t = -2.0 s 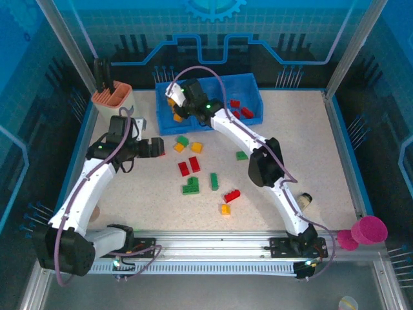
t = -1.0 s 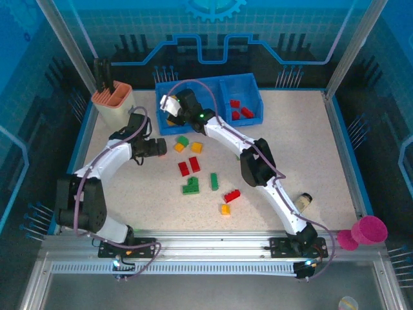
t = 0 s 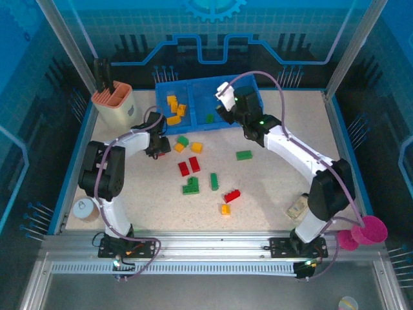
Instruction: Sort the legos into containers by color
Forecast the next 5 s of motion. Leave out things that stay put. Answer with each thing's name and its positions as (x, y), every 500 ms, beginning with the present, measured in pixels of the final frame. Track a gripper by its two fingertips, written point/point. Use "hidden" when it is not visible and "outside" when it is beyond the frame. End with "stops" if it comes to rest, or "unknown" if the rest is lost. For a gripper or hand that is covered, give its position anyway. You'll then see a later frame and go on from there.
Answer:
small red brick: (161, 152) (161, 152) hidden hidden (290, 193) (290, 193) (290, 193) (289, 193) (284, 191) hidden hidden
robot's left gripper: (156, 151)/(165, 149) (158, 151)/(165, 150) (184, 120)/(192, 120) (225, 95)/(234, 95) (223, 103)/(234, 103) (182, 101)/(197, 101) (164, 117)/(182, 117) (163, 117)/(182, 117) (161, 116)/(180, 116) (153, 127)/(174, 128) (154, 139)/(174, 139)
robot's right gripper: (220, 106)/(231, 97) (238, 129)/(251, 122) (244, 144)/(257, 140) (245, 158)/(258, 156) (253, 157)/(268, 159) (284, 164)/(300, 175) (282, 182)/(298, 190) (281, 188)/(295, 194) (282, 188)/(289, 190) (265, 127)/(272, 127) (237, 99)/(243, 97)

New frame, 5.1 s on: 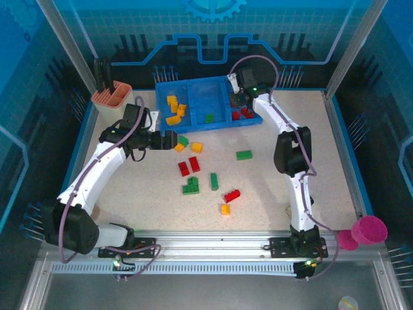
robot's left gripper: (154, 140)/(174, 140) (154, 141)/(174, 140) (157, 138)/(177, 138) (160, 137)/(179, 136) (161, 135)/(181, 134) (162, 134)/(181, 134) (161, 135)/(181, 135) (159, 136)/(180, 136) stops
robot's right gripper: (235, 99)/(240, 97) (233, 108)/(239, 105) (233, 103)/(242, 99) (239, 122)/(254, 121) (246, 148)/(259, 154) (243, 147)/(251, 160) (241, 147)/(247, 161) (241, 150)/(246, 161) (242, 155)/(245, 161) (239, 151)/(244, 152) (212, 108)/(217, 105)

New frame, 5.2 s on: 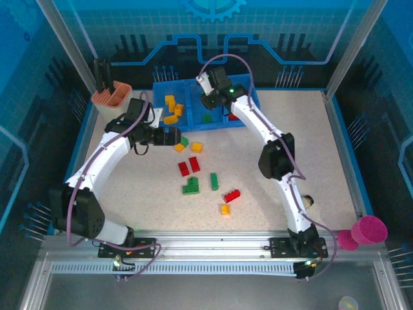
long green brick: (214, 181) (214, 181) (214, 181) (214, 181) (214, 181) (214, 181) (213, 170) (211, 140) hidden hidden hidden
robot's left gripper: (157, 138)/(178, 138) (158, 144)/(179, 143) (158, 144)/(179, 143) (158, 144)/(179, 143) (160, 143)/(180, 141) (159, 144)/(179, 143) (159, 145)/(179, 144) (157, 150)/(177, 150) (168, 152)/(189, 153) (181, 148)/(201, 150) (188, 145)/(206, 148)
robot's right gripper: (205, 101)/(209, 98) (203, 111)/(207, 108) (200, 111)/(208, 106) (202, 121)/(213, 116) (210, 174)/(225, 170) (209, 178)/(225, 176) (213, 181)/(219, 179) (212, 147)/(216, 146) (198, 109)/(202, 107) (194, 109)/(202, 105) (200, 109)/(209, 105)

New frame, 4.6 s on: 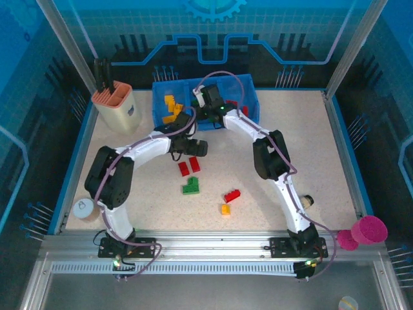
robot's left gripper: (182, 148)/(202, 150) (189, 147)/(207, 150) (194, 149)/(204, 151) (193, 147)/(201, 149) (176, 108)/(185, 109) (170, 112)/(180, 112) (165, 106)/(180, 107) (164, 84)/(182, 86) (159, 72)/(178, 74) (148, 100)/(169, 101) (159, 157)/(179, 156)
robot's right gripper: (195, 111)/(204, 107) (200, 105)/(210, 100) (219, 115)/(231, 111) (243, 167)/(256, 166) (242, 181)/(256, 188) (238, 187)/(249, 199) (233, 182)/(243, 194) (227, 189)/(238, 200) (226, 192)/(230, 196) (231, 162)/(235, 163) (230, 115)/(234, 113)

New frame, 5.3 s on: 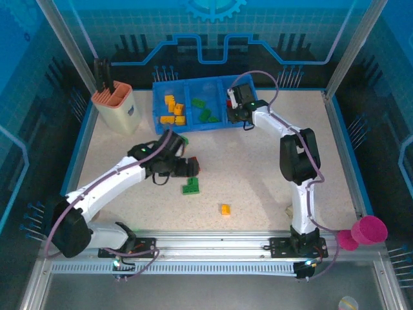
small yellow brick: (225, 209) (225, 209) (225, 209) (225, 209) (225, 209) hidden hidden hidden hidden (177, 105) (177, 104)
robot's left gripper: (174, 170)/(194, 170) (205, 199)/(224, 207) (212, 206)/(230, 213) (218, 207)/(233, 213) (221, 210)/(230, 213) (214, 172)/(221, 174) (191, 108)/(199, 109) (172, 97)/(179, 97) (166, 101)/(176, 100) (162, 93)/(174, 92) (144, 77)/(159, 76)
robot's right gripper: (232, 115)/(236, 114) (230, 109)/(236, 107) (227, 108)/(239, 105) (232, 99)/(243, 97) (238, 91)/(249, 89) (248, 118)/(259, 117) (220, 156)/(231, 153) (198, 185)/(208, 179) (188, 189)/(199, 181) (183, 190)/(203, 182) (178, 194)/(199, 187)

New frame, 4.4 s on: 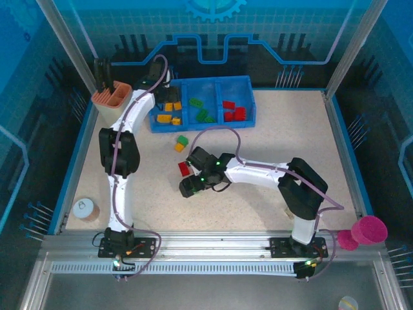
long green brick: (190, 190) (191, 190) (192, 190) hidden hidden hidden hidden hidden hidden (202, 120) (202, 120)
robot's left gripper: (163, 97)/(175, 96) (148, 77)/(162, 76) (139, 82)/(154, 80) (137, 84)/(153, 82) (138, 101)/(154, 99) (140, 128)/(155, 125) (156, 159)/(171, 156) (168, 165)/(182, 161) (165, 152)/(181, 149) (169, 144)/(184, 145) (172, 146)/(186, 147)
robot's right gripper: (186, 191)/(204, 183) (179, 192)/(200, 185) (184, 196)/(201, 190) (187, 195)/(201, 189) (201, 172)/(215, 165) (201, 121)/(214, 116) (194, 117)/(206, 111) (191, 120)/(206, 112) (190, 123)/(205, 113) (203, 154)/(218, 143) (198, 181)/(212, 168)

